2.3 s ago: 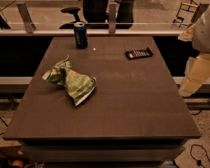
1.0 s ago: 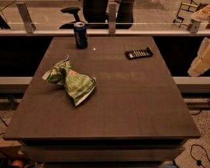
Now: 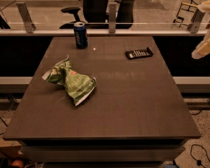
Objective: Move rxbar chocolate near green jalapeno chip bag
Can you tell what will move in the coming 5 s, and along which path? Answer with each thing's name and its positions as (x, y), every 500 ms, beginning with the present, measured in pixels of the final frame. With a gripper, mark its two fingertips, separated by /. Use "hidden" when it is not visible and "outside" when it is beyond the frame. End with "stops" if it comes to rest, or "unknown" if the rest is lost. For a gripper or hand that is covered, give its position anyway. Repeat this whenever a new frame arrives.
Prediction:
robot gripper with yellow fingers: (195, 56)/(199, 8) (188, 56)/(193, 12) (182, 55)/(187, 17) (178, 54)/(183, 20) (176, 53)/(181, 20) (173, 51)/(180, 21) (173, 50)/(181, 20) (169, 52)/(176, 23) (164, 53)/(169, 26) (159, 51)/(163, 23) (152, 48)/(158, 18)

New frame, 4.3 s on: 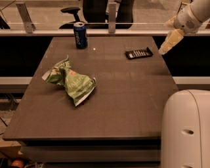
robot gripper with yellow fingers: (161, 52)/(165, 24) (154, 49)/(160, 20) (151, 49)/(156, 20) (149, 51)/(154, 23) (149, 55)/(153, 28) (145, 58)/(147, 33) (142, 61)/(142, 37) (140, 63)/(139, 40) (138, 66)/(137, 44) (137, 66)/(136, 46) (135, 65)/(136, 47)

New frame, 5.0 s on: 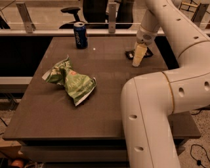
black rxbar chocolate bar: (139, 54) (140, 55) (140, 55) (140, 54) (140, 52) (138, 49) (136, 47) (134, 45) (130, 47) (126, 50) (124, 52)
robot gripper with yellow fingers: (135, 65)/(136, 47) (135, 60)/(135, 50) (135, 59)/(135, 51) (135, 58)/(135, 50) (135, 55)/(136, 47) (134, 52)/(133, 44) (132, 50)/(131, 41) (129, 49)/(128, 39) (125, 52)/(124, 40) (121, 54)/(120, 42) (118, 57)/(118, 45)

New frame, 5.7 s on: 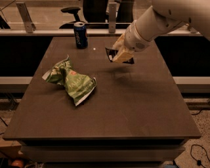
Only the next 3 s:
black rxbar chocolate bar: (120, 56) (116, 60) (113, 64) (113, 68) (114, 73) (113, 74) (113, 75)
robot gripper with yellow fingers: (115, 61)/(114, 49) (111, 65)/(110, 52) (108, 70)/(107, 57) (107, 74)/(107, 61) (108, 78)/(108, 66) (107, 79)/(107, 67) (107, 80)/(107, 68)

